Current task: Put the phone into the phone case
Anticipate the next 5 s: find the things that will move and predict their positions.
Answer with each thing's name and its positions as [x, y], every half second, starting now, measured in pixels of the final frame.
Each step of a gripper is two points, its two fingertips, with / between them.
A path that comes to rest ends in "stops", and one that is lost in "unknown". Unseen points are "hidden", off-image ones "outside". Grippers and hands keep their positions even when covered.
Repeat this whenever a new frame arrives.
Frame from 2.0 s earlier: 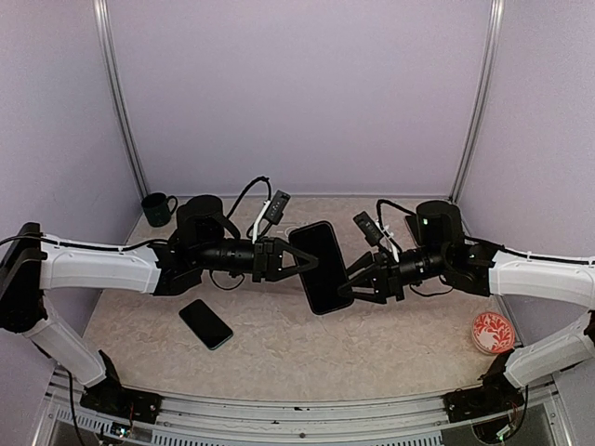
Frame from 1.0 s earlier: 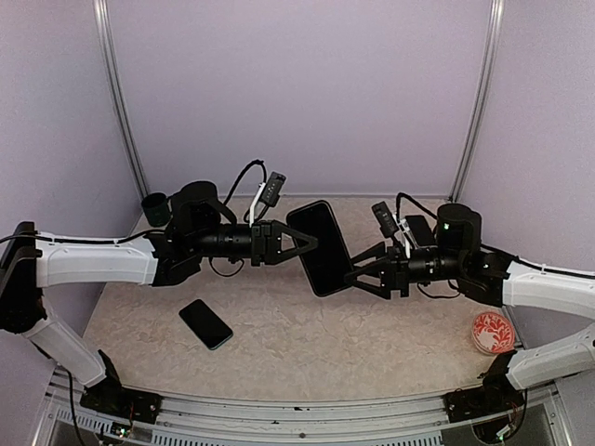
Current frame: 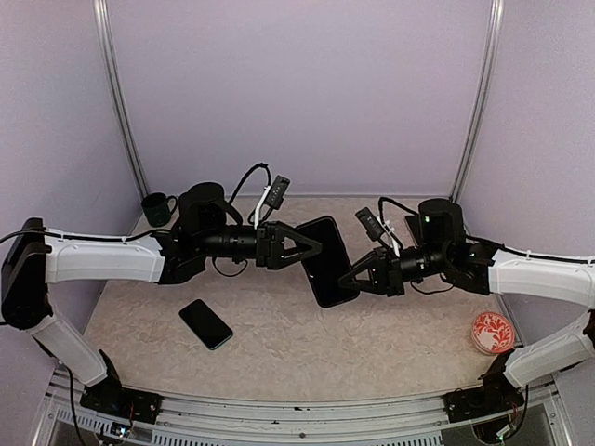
black phone in black case: [327, 262] [344, 242] [358, 225] [363, 223] [366, 226] [370, 226] [371, 228] [372, 231] [373, 234] stops
robot's left gripper: [316, 242]/[320, 248] [278, 236]/[289, 241] [262, 249]/[275, 253] [256, 250]/[269, 254] [253, 253]/[267, 256] [252, 255]/[266, 258] [252, 256]/[266, 258] [253, 258]/[268, 260] [253, 258]/[268, 260] [252, 257]/[267, 259] [247, 254]/[265, 254]
robot's right gripper: [340, 281]/[340, 280] [354, 250]/[355, 250] [365, 236]/[366, 236] [370, 231]/[371, 232] [373, 237]/[374, 238] [378, 232]/[379, 233] [377, 237]/[378, 238] [378, 238]/[379, 239] [378, 237]/[381, 241] [381, 235]/[388, 243] [388, 233]/[401, 242]

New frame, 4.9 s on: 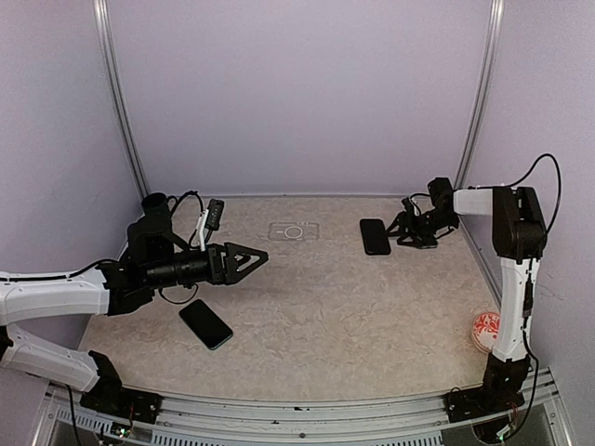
clear phone case with white ring: [294, 231] [294, 231] [294, 231] [294, 231] [294, 231] [294, 231] [293, 233] [292, 243] [303, 276] [309, 301] [309, 311]
robot's left gripper: [249, 255]/[266, 256] [228, 228]/[251, 218] [238, 228]/[265, 222] [252, 235]/[275, 234] [256, 235]/[275, 234] [260, 235]/[274, 234] [265, 234]/[267, 234] [264, 242]/[265, 242] [282, 262]/[282, 262] [292, 278]/[292, 278] [293, 291]/[293, 292]
robot's right gripper: [387, 234]/[399, 242] [365, 214]/[380, 218] [360, 235]/[377, 236] [363, 239]/[381, 239] [365, 236]/[383, 237] [366, 238]/[384, 238] [366, 238]/[385, 238] [366, 237]/[384, 237] [370, 231]/[395, 234] [385, 198]/[411, 212] [388, 161]/[409, 181]

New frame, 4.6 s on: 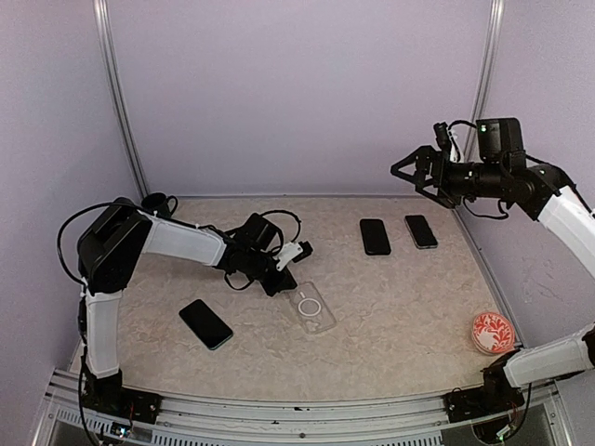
robot's left gripper: [293, 286]/[294, 286] [293, 291]/[293, 291] [292, 290]/[293, 291] [290, 287]/[291, 288] [275, 267]/[295, 289] [268, 281]/[304, 288] [271, 313]/[307, 313] [283, 315]/[307, 312] [286, 311]/[296, 311] [281, 295]/[284, 295] [279, 301]/[291, 300]
robot's right gripper: [392, 170]/[415, 188] [388, 161]/[409, 180] [384, 158]/[405, 178] [383, 169]/[403, 185] [369, 217]/[387, 223] [367, 233]/[389, 232] [365, 252]/[388, 250] [366, 247]/[389, 245] [367, 245]/[390, 241] stops

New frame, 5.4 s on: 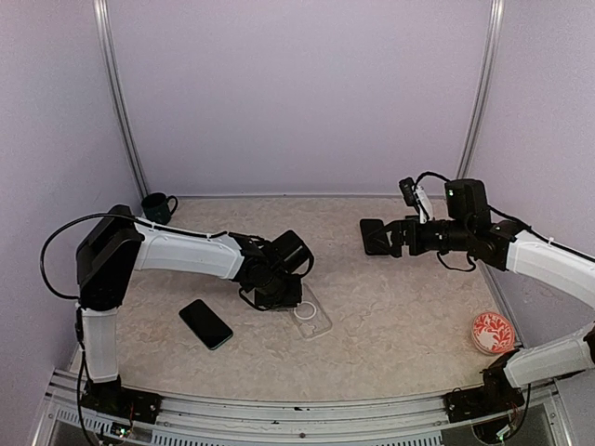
clear phone case with white ring: [305, 310] [303, 314] [306, 313] [313, 304] [310, 299] [301, 299] stops
robot's left gripper: [283, 303]/[294, 302] [282, 307]/[290, 306] [288, 305]/[289, 305] [314, 284]/[314, 284] [314, 286]/[314, 287] [300, 266]/[308, 293] [232, 215]/[266, 233] [169, 279]/[205, 267] [162, 321]/[191, 297] [170, 322]/[195, 296] [181, 314]/[207, 290]
robot's right gripper: [370, 238]/[393, 233] [371, 238]/[394, 232] [372, 238]/[395, 232] [374, 237]/[397, 230] [375, 231]/[399, 224] [380, 229]/[403, 222] [366, 245]/[386, 233] [307, 275]/[327, 257] [249, 301]/[266, 281] [234, 321]/[247, 302] [245, 331]/[258, 310]

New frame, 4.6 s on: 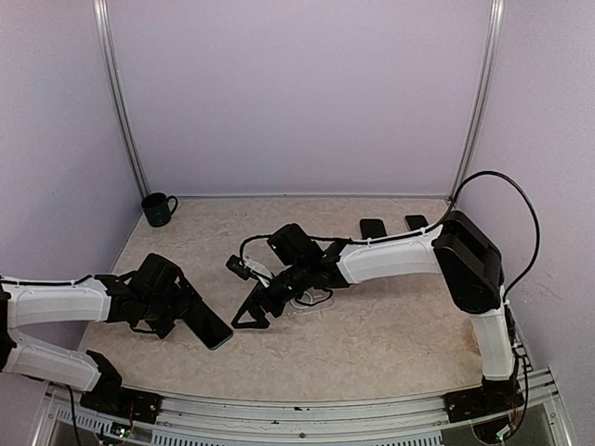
black phone with pale blue edge: [205, 324] [210, 323] [222, 327] [225, 334] stops
robot's left gripper: [173, 322]/[198, 297] [186, 309]/[213, 286] [226, 297]/[255, 280] [254, 306]/[283, 295] [209, 279]/[235, 256] [174, 328]/[197, 298] [177, 341]/[202, 313] [182, 339]/[205, 311] [181, 339]/[205, 311] [181, 337]/[203, 309] [179, 333]/[200, 303]
robot's right gripper: [234, 325]/[247, 306] [252, 326]/[266, 304] [301, 284]/[319, 264] [319, 276]/[336, 254] [303, 297]/[306, 263] [263, 314]/[251, 279] [254, 339]/[237, 309] [248, 346]/[232, 316] [245, 346]/[231, 316] [240, 347]/[228, 322] [243, 349]/[232, 326]

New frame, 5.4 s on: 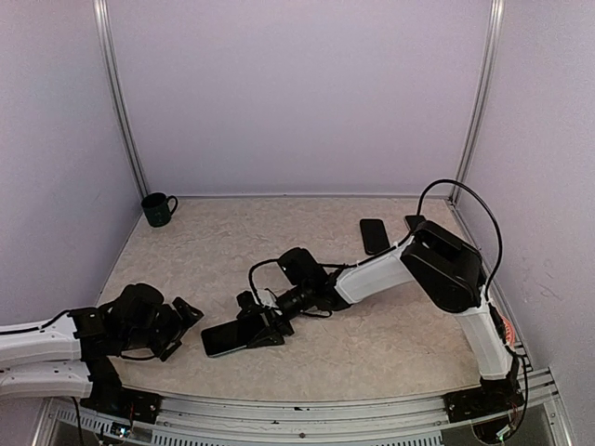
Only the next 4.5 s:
black phone with pale blue edge: [235, 336] [235, 321] [239, 321] [242, 318] [244, 315] [255, 308] [274, 294] [294, 280] [310, 270] [321, 267]
robot's left gripper: [180, 340]/[201, 313] [199, 325]/[213, 301] [224, 323]/[231, 307] [232, 320]/[234, 317] [235, 317]/[236, 315] [236, 306]/[237, 305] [252, 279]/[252, 278] [283, 274]/[284, 275] [303, 270]/[303, 270] [312, 267]/[313, 267]
robot's right gripper: [248, 346]/[239, 320] [251, 336]/[243, 307] [255, 333]/[247, 303] [256, 332]/[248, 301] [259, 332]/[251, 296] [269, 279]/[273, 245] [308, 274]/[313, 251] [332, 271]/[336, 257] [335, 275]/[330, 265] [339, 273]/[330, 264]

